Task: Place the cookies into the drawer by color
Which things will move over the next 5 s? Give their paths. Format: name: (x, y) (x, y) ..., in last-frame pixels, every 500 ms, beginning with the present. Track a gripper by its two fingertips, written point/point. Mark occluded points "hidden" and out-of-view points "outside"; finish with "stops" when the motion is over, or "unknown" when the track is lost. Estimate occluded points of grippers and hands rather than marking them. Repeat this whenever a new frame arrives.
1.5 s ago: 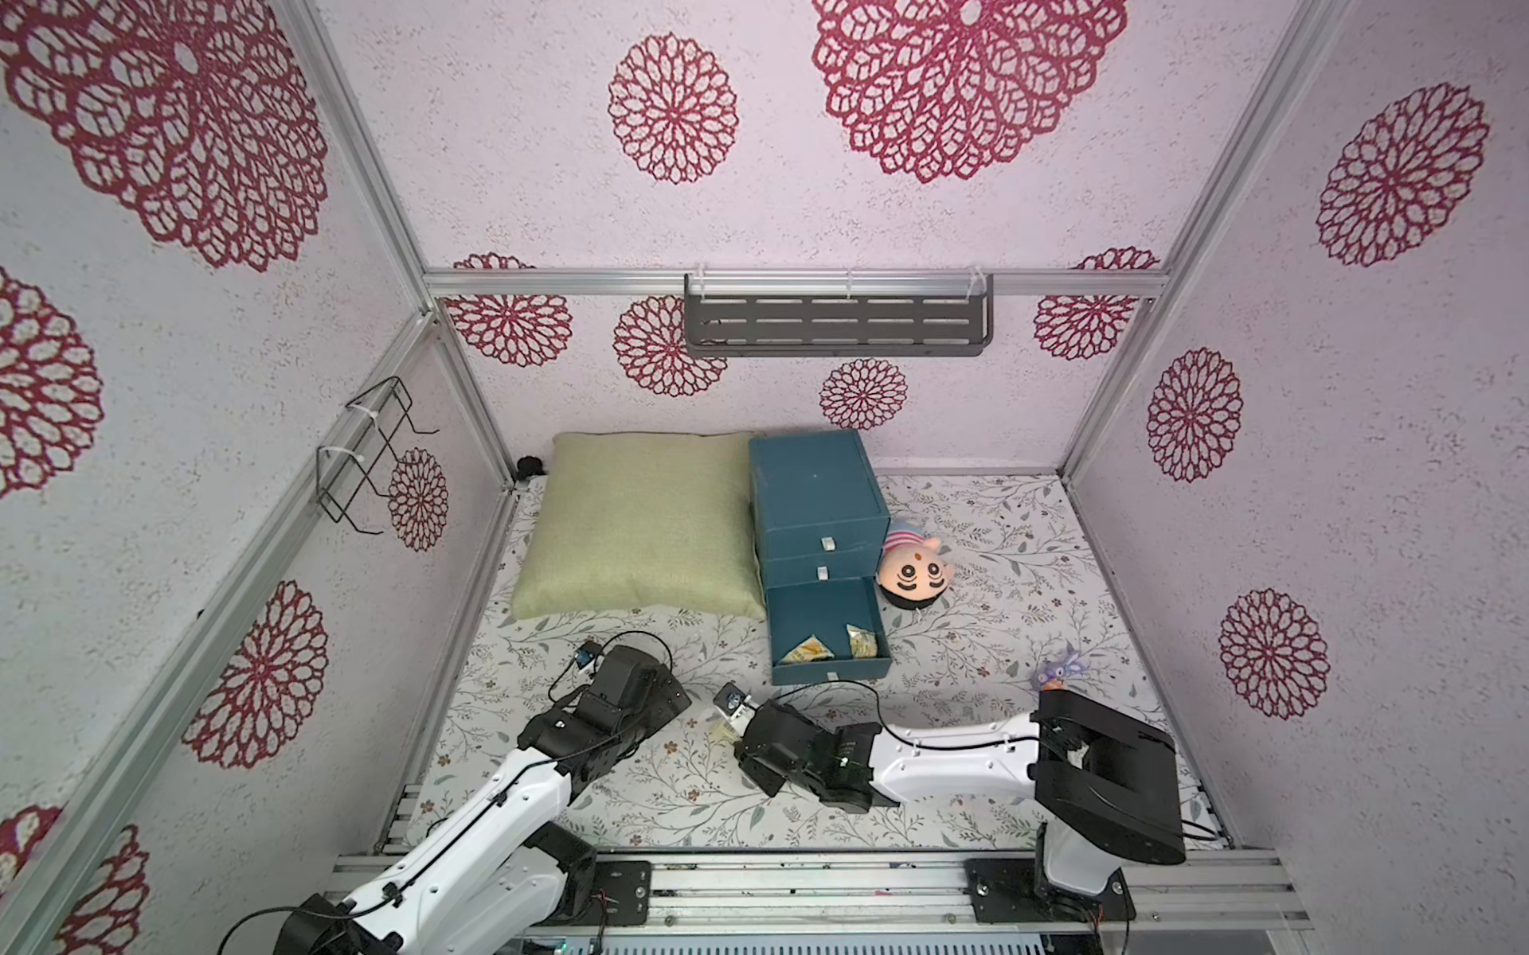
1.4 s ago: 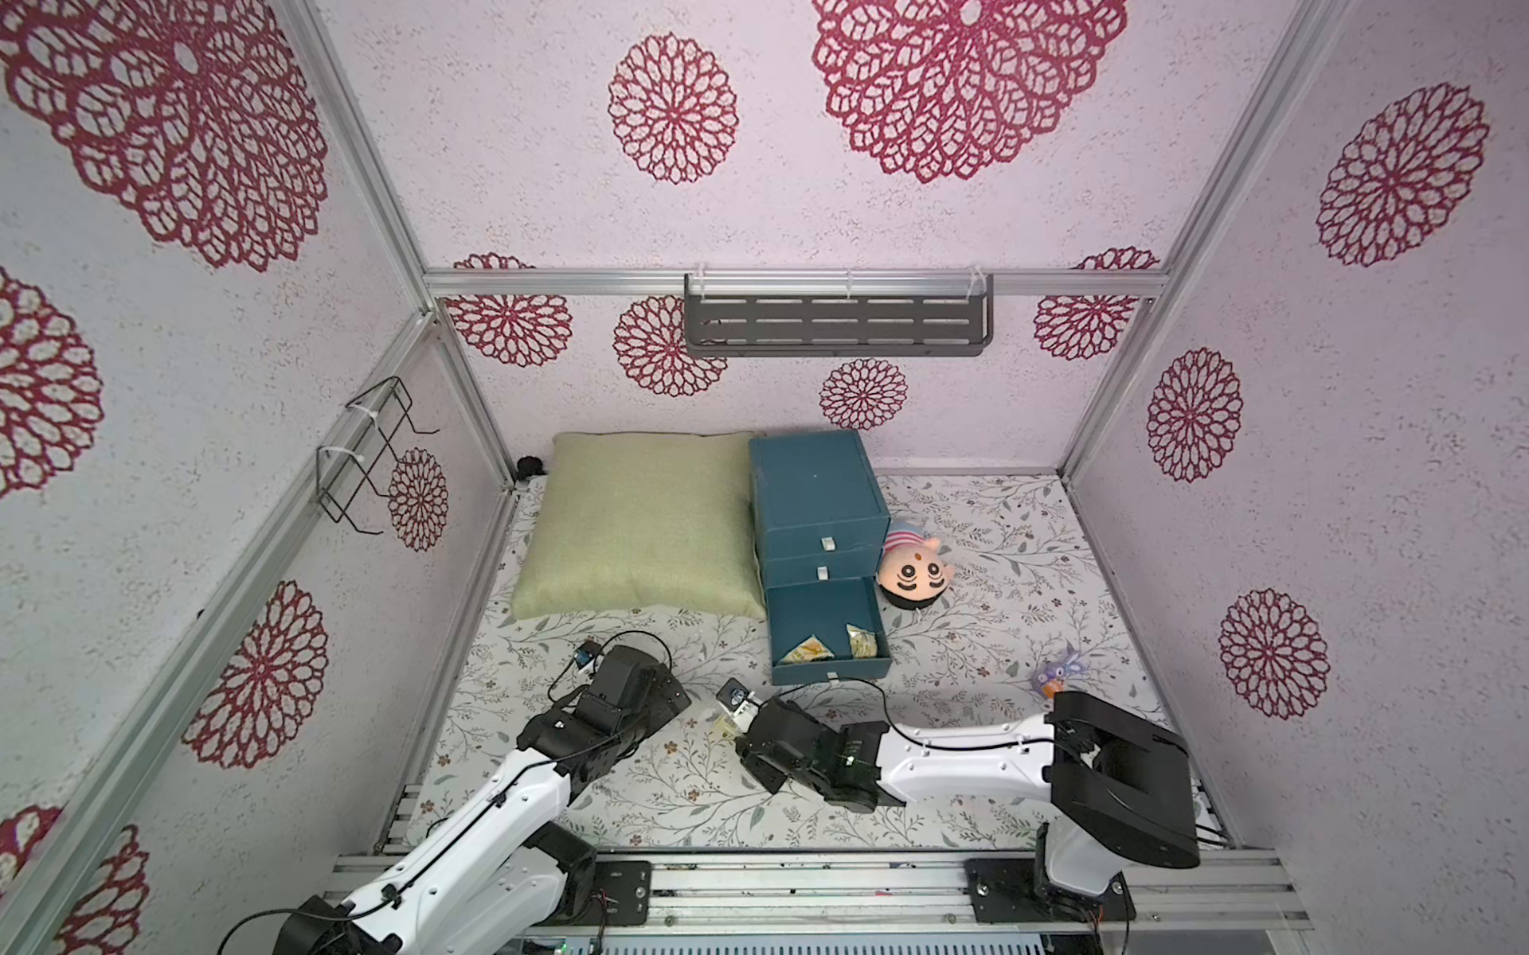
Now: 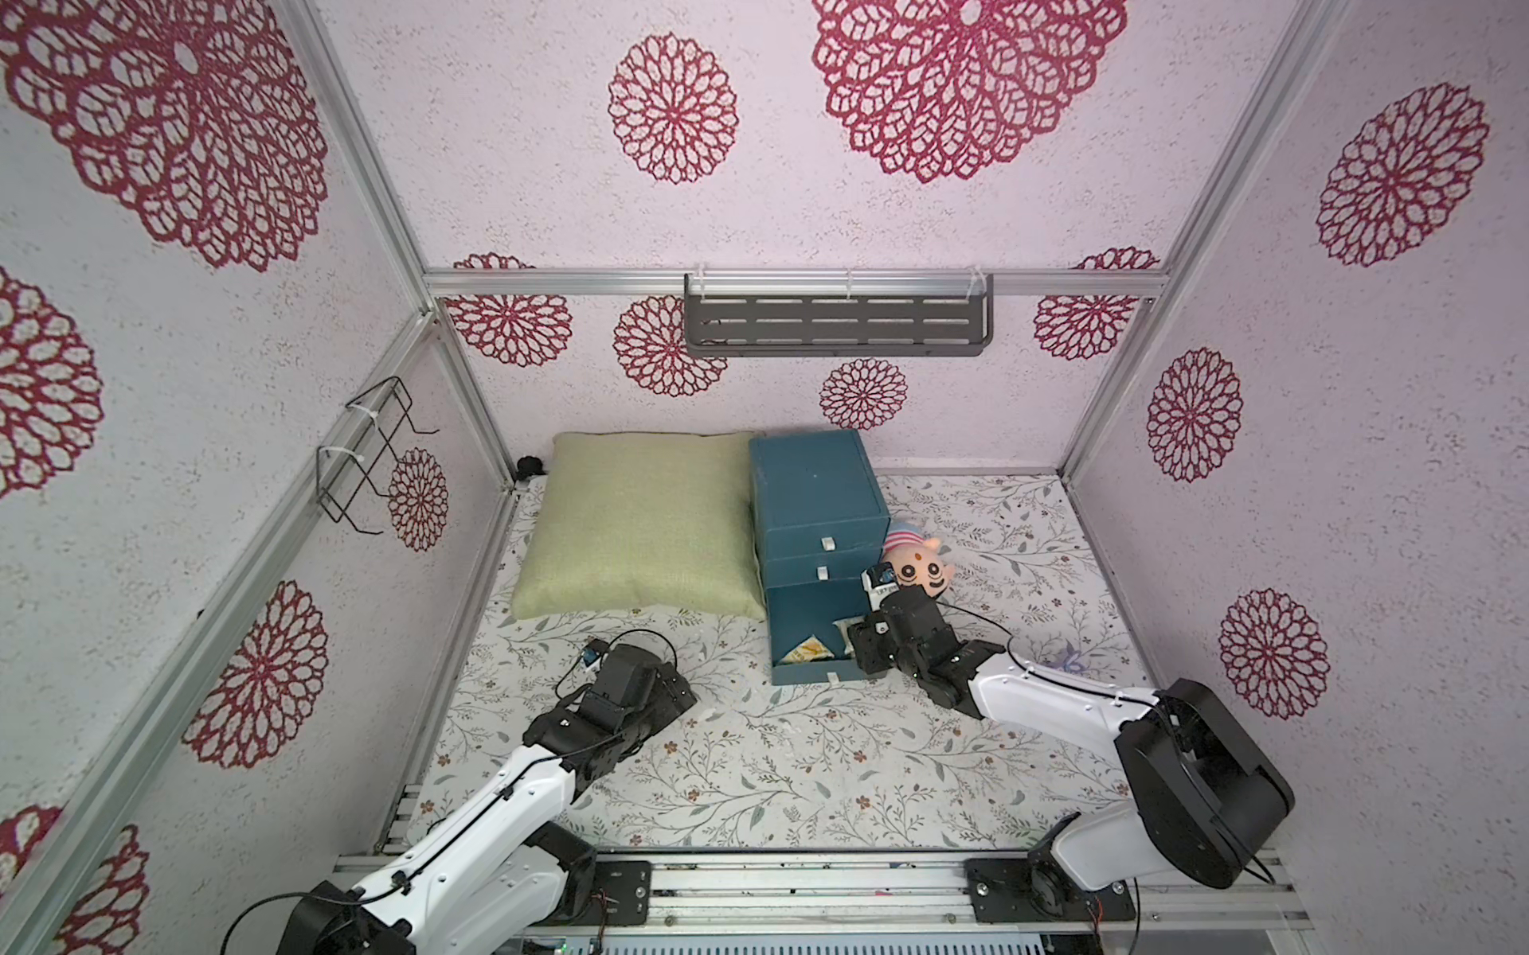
yellow cookie packet: (848, 628) (837, 624) (826, 619) (817, 616) (817, 616) (817, 616) (815, 604) (815, 587) hidden hidden hidden
teal drawer: (827, 633) (827, 633) (827, 633) (827, 633) (827, 633) (827, 633) (824, 618) (822, 592) (817, 575) (817, 565) (817, 562)
robot's left gripper: (639, 722)/(686, 684) (647, 705)/(695, 669) (683, 608)/(735, 579) (711, 513)/(763, 487) (728, 506)/(776, 489) (742, 501)/(781, 491) stops
robot's right gripper: (849, 631)/(880, 623) (843, 626)/(883, 616) (860, 672)/(910, 660) (838, 737)/(880, 715) (832, 734)/(874, 715) (843, 710)/(873, 705) (835, 658)/(857, 658) (830, 620)/(851, 624) (822, 604)/(840, 612) (819, 591)/(834, 602) (823, 591)/(837, 602)

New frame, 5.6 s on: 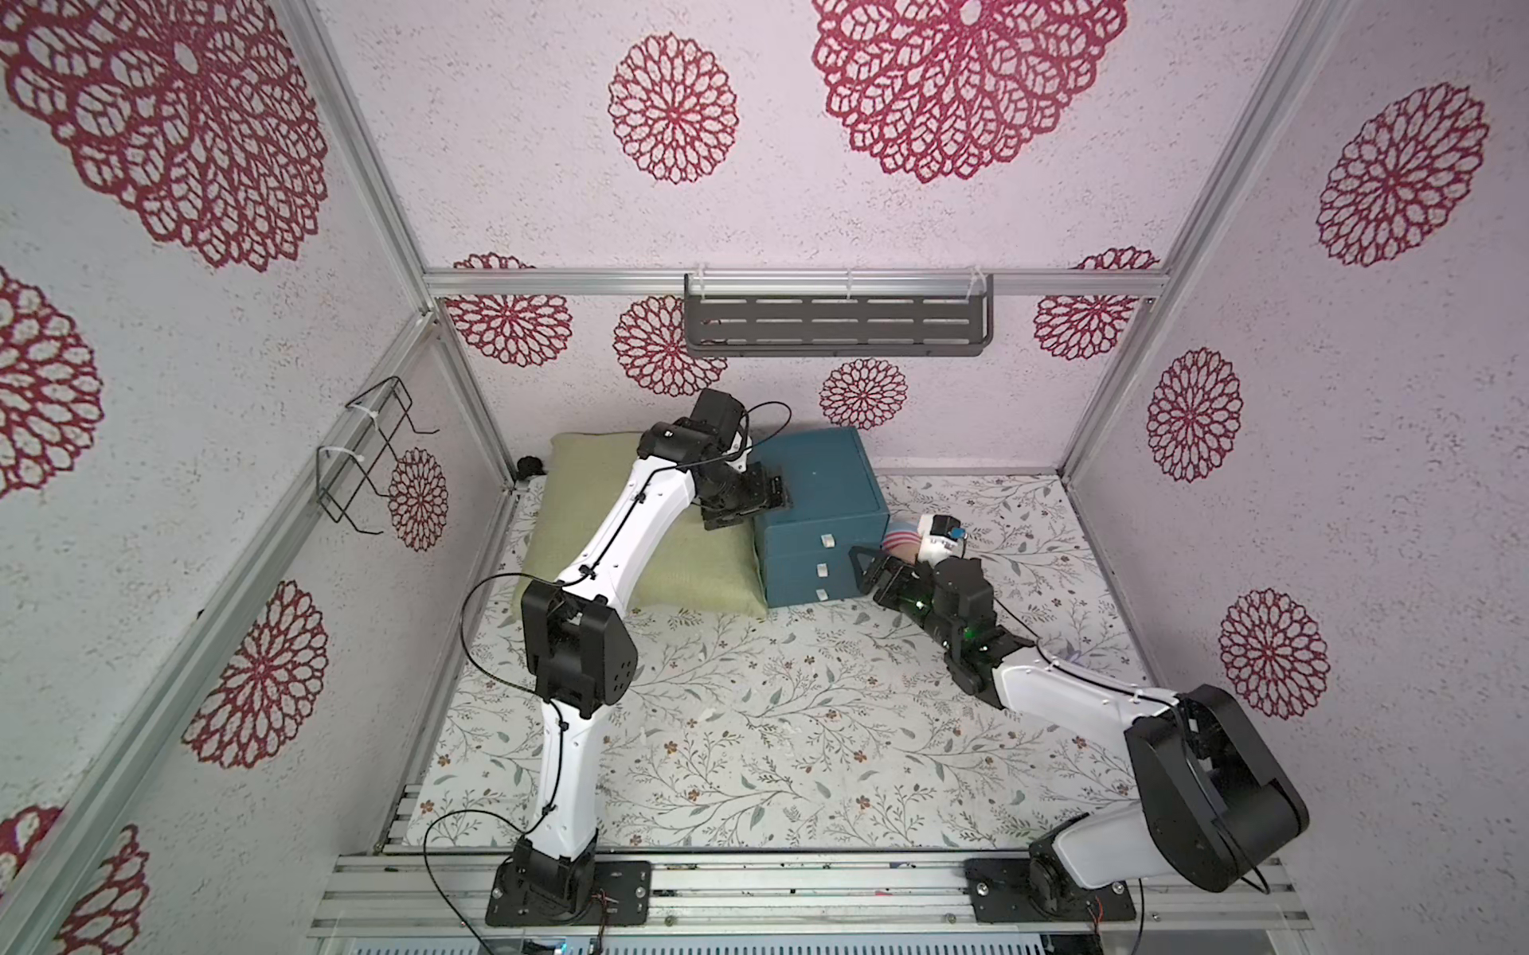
robot's left gripper: (743, 519)/(792, 504) (731, 512)/(785, 497) (698, 533)/(757, 517) (677, 570)/(734, 548) (615, 600)/(676, 575) (583, 651)/(645, 626) (541, 622)/(605, 598) (520, 617)/(582, 594) (518, 604)/(577, 585) (539, 598)/(595, 587) (536, 593)/(594, 582)
robot's right gripper: (853, 550)/(884, 562) (879, 490)/(909, 501) (853, 497)/(878, 505) (854, 530)/(881, 534) (893, 569)/(934, 564) (936, 624)/(990, 616) (978, 600)/(1040, 604) (993, 624)/(1054, 636) (987, 611)/(1048, 618) (969, 598)/(1029, 596) (968, 600)/(1029, 598)

